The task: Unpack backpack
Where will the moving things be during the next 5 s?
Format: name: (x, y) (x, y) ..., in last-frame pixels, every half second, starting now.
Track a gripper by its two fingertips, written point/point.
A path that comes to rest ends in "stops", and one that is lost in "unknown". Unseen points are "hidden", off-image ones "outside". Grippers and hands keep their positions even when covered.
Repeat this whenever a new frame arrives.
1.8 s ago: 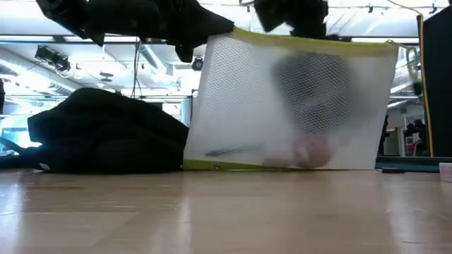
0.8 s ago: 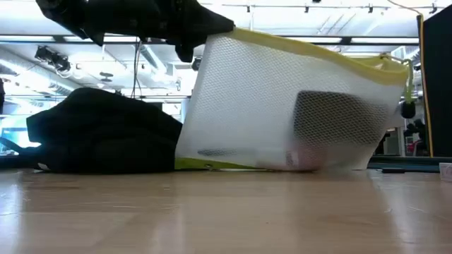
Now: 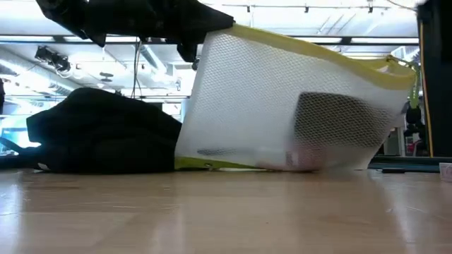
white mesh zipper pouch with yellow trim: (287, 105) (288, 102) (288, 103) (287, 104) (286, 105) (284, 106) (284, 106) (285, 106) (279, 104) (265, 100) (260, 101)
flat black case: (342, 129) (343, 125) (343, 126) (342, 127) (339, 129) (335, 132) (335, 133) (335, 134) (329, 134) (315, 133) (310, 136)
pink rectangular packet: (447, 172) (447, 172) (447, 172) (447, 172) (445, 159) (443, 142) (385, 101) (314, 55) (301, 55) (291, 81) (274, 125)
left gripper: (233, 24)/(233, 19) (233, 19)/(234, 14) (232, 20)/(233, 15) (232, 21)/(233, 16) (231, 22)/(233, 17) (231, 24)/(232, 18) (230, 23)/(231, 18) (229, 22)/(230, 17) (229, 18)/(230, 12) (231, 10)/(233, 5) (232, 8)/(233, 4)
right gripper: outside outside outside (451, 166)/(451, 166) (449, 153)/(451, 155) (446, 137)/(451, 140) (383, 91)/(408, 108) (305, 37)/(353, 70) (290, 40)/(341, 66) (285, 54)/(331, 76) (274, 40)/(327, 64)

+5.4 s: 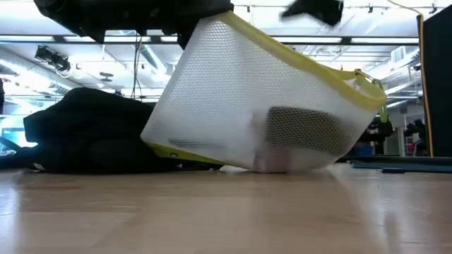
white mesh zipper pouch with yellow trim: (260, 101) (261, 101) (261, 101) (261, 101) (258, 101) (266, 100) (276, 97) (286, 95) (290, 96) stops
flat black case: (310, 136) (310, 136) (310, 136) (310, 136) (304, 137) (302, 120) (301, 99) (300, 78) (289, 108) (280, 131) (273, 138)
pink rectangular packet: (284, 128) (284, 128) (284, 128) (284, 128) (283, 128) (295, 122) (310, 114) (325, 106) (329, 119) (328, 126) (320, 125)
left gripper: (232, 8)/(233, 4) (231, 8)/(233, 4) (231, 8)/(232, 4) (231, 8)/(232, 4) (231, 8)/(232, 4) (223, 6)/(225, 3) (214, 3)/(216, 1) (205, 0)/(206, 0) (192, 4)/(193, 0) (184, 7)/(185, 0) (266, 1)/(258, 0)
right gripper: (281, 16)/(331, 24) (331, 63)/(361, 75) (380, 109)/(392, 126) (365, 94)/(382, 113) (342, 89)/(355, 99) (337, 65)/(346, 70) (336, 34)/(342, 35) (335, 3)/(338, 0) (322, 10)/(325, 10) (310, 14)/(315, 16) (304, 13)/(308, 15)

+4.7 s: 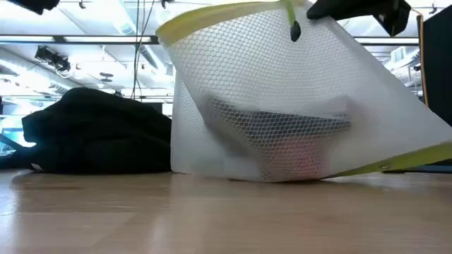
white mesh zipper pouch with yellow trim: (291, 97) (290, 95) (286, 97) (286, 97) (287, 97) (291, 102) (290, 102) (285, 108) (294, 95) (308, 92) (308, 90)
flat black case: (277, 135) (270, 140) (258, 142) (256, 143) (256, 145) (251, 150) (248, 150) (243, 153) (248, 154) (268, 153) (267, 152)
pink rectangular packet: (325, 126) (316, 125) (312, 126) (309, 126) (315, 133) (335, 150) (336, 153) (338, 156) (344, 151) (368, 147) (366, 143)
left gripper: outside (266, 1)/(258, 0) (281, 25)/(297, 11) (277, 41)/(297, 30) (281, 41)/(287, 34) (288, 25)/(294, 18) (289, 11)/(295, 5) (275, 18)/(282, 11) outside outside outside
right gripper: (307, 15)/(311, 17) (302, 12)/(306, 13) (297, 6)/(301, 7) (295, 3)/(299, 5) (295, 2)/(300, 4) (300, 0)/(304, 0) (299, 3)/(304, 4) (287, 16)/(292, 19) outside outside outside

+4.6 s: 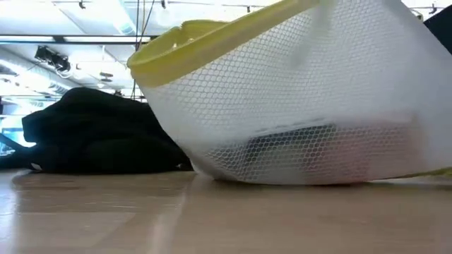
white mesh zipper pouch with yellow trim: (311, 92) (308, 90) (304, 89) (304, 88) (307, 90) (311, 92) (302, 97) (300, 104) (273, 98) (219, 136) (187, 164)
flat black case: (272, 153) (266, 152) (260, 150) (261, 150) (262, 151) (263, 153) (226, 136) (218, 123) (199, 130) hidden hidden
pink rectangular packet: (373, 146) (365, 143) (357, 139) (355, 138) (361, 143) (367, 148) (335, 140) (321, 145) (290, 148) hidden hidden
left gripper: outside outside (297, 31)/(301, 25) (306, 51)/(310, 43) (278, 50)/(282, 44) (239, 44)/(243, 38) (166, 32)/(172, 28) (124, 28)/(129, 23) (118, 33)/(123, 28) (124, 34)/(133, 30) (125, 50)/(131, 46)
right gripper: outside outside outside outside outside outside outside (403, 42)/(408, 42) outside (381, 73)/(388, 78) (333, 84)/(338, 88)

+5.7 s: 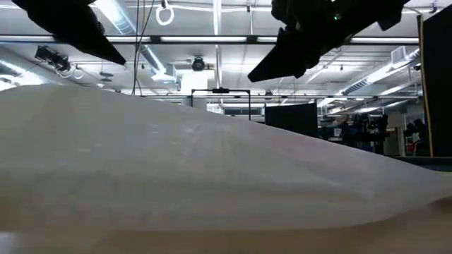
white mesh zipper pouch with yellow trim: (187, 165) (187, 165) (187, 165) (187, 166) (190, 173) (206, 188) (230, 182) (240, 179) (246, 178) (251, 176) (254, 178)
black backpack: hidden hidden hidden hidden hidden (117, 131) (152, 102) (169, 88) (183, 89) (191, 91) (194, 92)
left gripper: (123, 65)/(126, 62) (113, 68)/(117, 66) (101, 84)/(108, 81) (85, 114)/(98, 112) (79, 126)/(92, 126) (95, 109)/(102, 109) (141, 35)/(148, 35) (167, 2)/(174, 2) (175, 4)/(182, 4) (180, 9)/(187, 9) (183, 13)/(190, 13)
right gripper: (248, 76)/(252, 82) (246, 85)/(250, 89) (244, 89)/(248, 94) (243, 82)/(247, 87) (245, 67)/(248, 73) (245, 66)/(248, 71) (246, 52)/(250, 58) (247, 41)/(251, 47) outside outside (260, 71)/(264, 75)

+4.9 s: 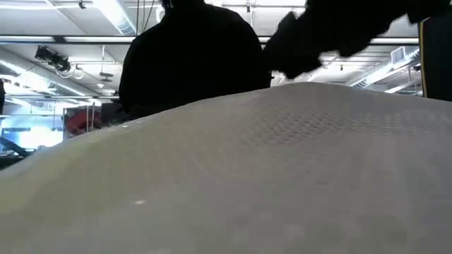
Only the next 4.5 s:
white mesh zipper pouch with yellow trim: (251, 176) (268, 185) (286, 194) (282, 191) (247, 161) (250, 175) (251, 177) (251, 177) (237, 169) (215, 165)
black backpack: (194, 91) (195, 97) (196, 103) stops
left gripper: (182, 11)/(189, 11) (185, 23)/(192, 22) (188, 35)/(195, 33) (188, 33)/(195, 32) (186, 33)/(194, 32) stops
right gripper: (256, 62)/(261, 68) (280, 109)/(274, 101) (304, 155)/(286, 134) (296, 159)/(290, 138) (268, 53)/(272, 39) (319, 62)/(318, 55) (385, 103)/(390, 105) (424, 147)/(437, 150) (381, 152)/(395, 155) (332, 148)/(346, 152)

